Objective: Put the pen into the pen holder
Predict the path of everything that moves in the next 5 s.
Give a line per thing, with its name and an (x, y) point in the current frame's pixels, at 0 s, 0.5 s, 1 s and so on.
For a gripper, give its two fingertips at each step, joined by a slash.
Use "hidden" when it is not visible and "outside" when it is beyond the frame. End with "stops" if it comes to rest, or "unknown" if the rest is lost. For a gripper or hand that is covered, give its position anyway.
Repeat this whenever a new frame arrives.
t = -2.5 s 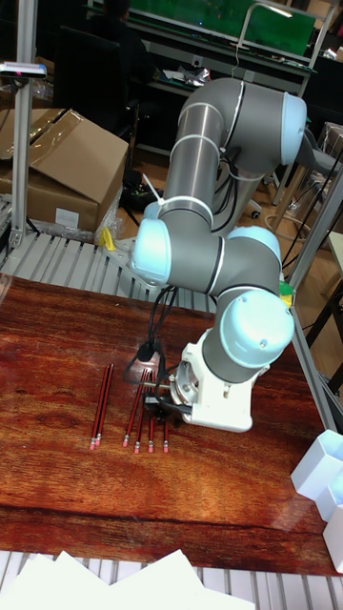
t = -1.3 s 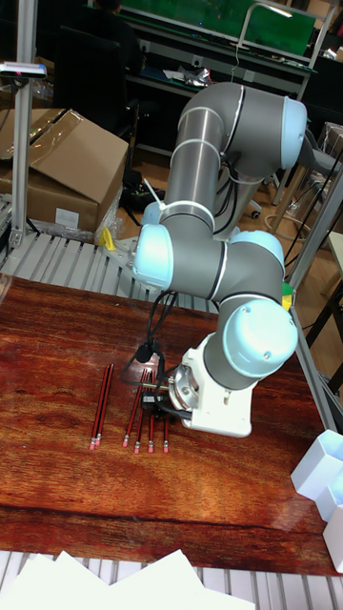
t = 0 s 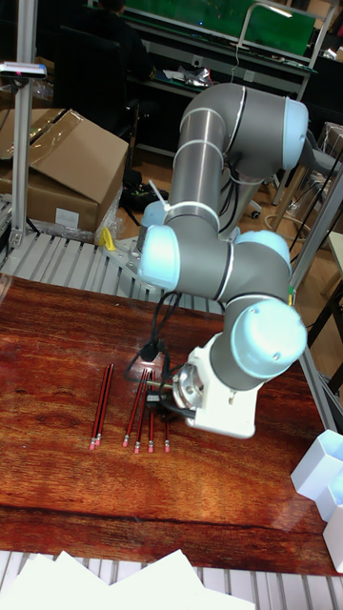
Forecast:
red pencil with pink eraser: (167, 410) (176, 399) (187, 386) (199, 373) (212, 359) (219, 358) (220, 369) (222, 375) (232, 370) (241, 365) (246, 369)
black two-finger gripper: (164, 411)/(170, 412) (173, 401)/(179, 402) (184, 388)/(190, 389) (195, 375)/(201, 377) (209, 359)/(215, 362) (217, 357)/(223, 360) (217, 368)/(223, 371) (220, 374)/(226, 377) (229, 369)/(236, 372) (239, 365)/(246, 368) (245, 369)/(252, 372)

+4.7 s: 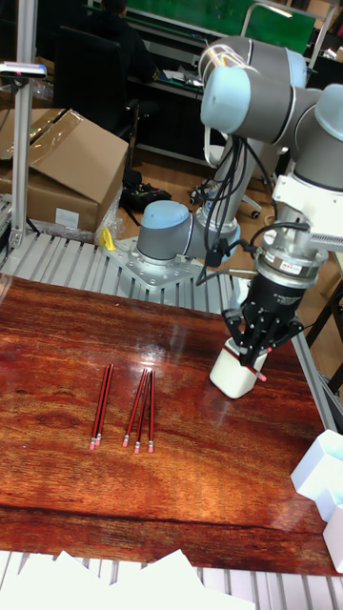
red pencil with pink eraser: (245, 363) (247, 374) (263, 341) (264, 324) (266, 307) (267, 298) (269, 303) (271, 308) (272, 314) (271, 329) (268, 339)
black two-finger gripper: (243, 363)/(250, 366) (247, 375)/(254, 377) (262, 339)/(270, 341) (264, 322)/(272, 325) (266, 306)/(274, 308) (267, 297)/(275, 300) (269, 302)/(277, 304) (271, 307)/(279, 309) (271, 313)/(279, 314) (270, 328)/(278, 328) (267, 336)/(275, 336)

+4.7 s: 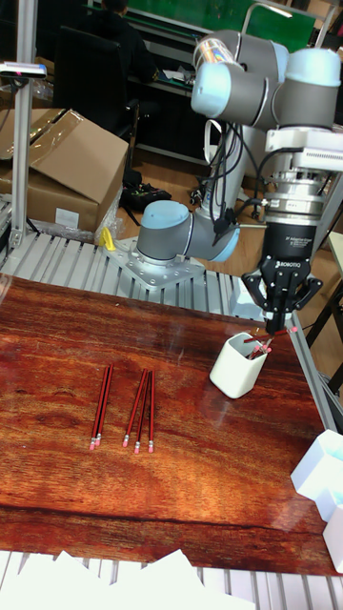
red pencil with pink eraser: (270, 335) (266, 341) (260, 342) (256, 343) (252, 343) (235, 371) (215, 407) (206, 421) stops
black two-finger gripper: (269, 333)/(277, 333) (265, 338)/(273, 338) (259, 340)/(266, 340) (254, 341)/(261, 341) (248, 342)/(255, 341) (244, 340)/(257, 341) (239, 338)/(260, 340) (233, 339)/(258, 341) (224, 344)/(248, 345) (219, 349)/(242, 350) (214, 357)/(238, 359)

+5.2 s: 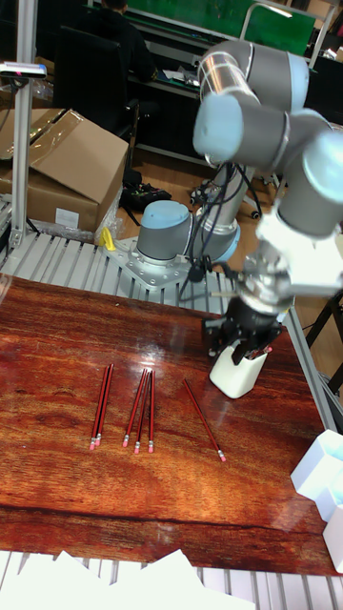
black two-finger gripper: (212, 361)/(236, 363) (209, 364)/(232, 366) (205, 371)/(226, 373) (199, 379)/(220, 382) (196, 391)/(218, 394) (204, 376)/(225, 379) (203, 384)/(224, 386) (200, 399)/(221, 401) (196, 414)/(218, 415) (198, 418)/(214, 418) (199, 422)/(208, 421)

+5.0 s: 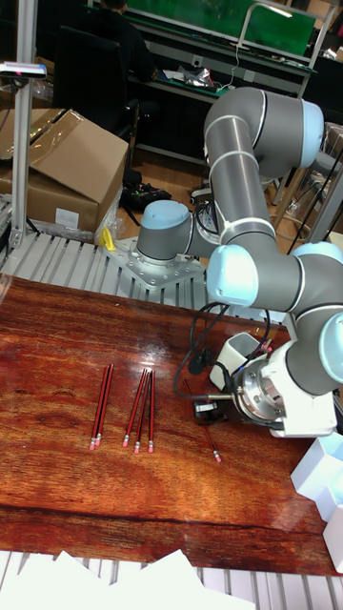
red pencil with pink eraser: (203, 421) (208, 420) (214, 388) (221, 365) (231, 353) (240, 342) (245, 350) (249, 369) (261, 341) (274, 321) (291, 328)
black two-finger gripper: (199, 422)/(208, 421) (205, 421)/(212, 420) (212, 389)/(218, 390) (219, 365)/(225, 367) (228, 353)/(235, 355) (238, 341)/(244, 343) (241, 349)/(248, 352) (244, 367)/(251, 369) (257, 339)/(264, 341) (270, 320)/(277, 322) (286, 326)/(293, 328)

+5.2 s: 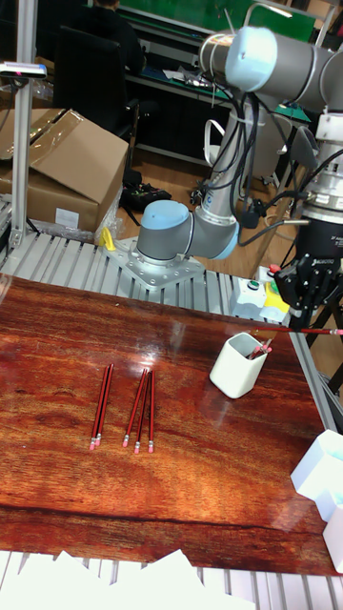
red pencil with pink eraser: (297, 331) (292, 328) (292, 323) (304, 305) (298, 299) (293, 295) (295, 295) (295, 296) (296, 296) (294, 300) (289, 311)
black two-finger gripper: (292, 329)/(300, 331) (288, 327)/(296, 328) (288, 322)/(295, 323) (299, 305)/(307, 304) (293, 299)/(301, 298) (288, 295)/(296, 294) (289, 295)/(298, 294) (290, 296)/(299, 295) (290, 296)/(299, 295) (288, 301)/(297, 300) (284, 311)/(292, 310)

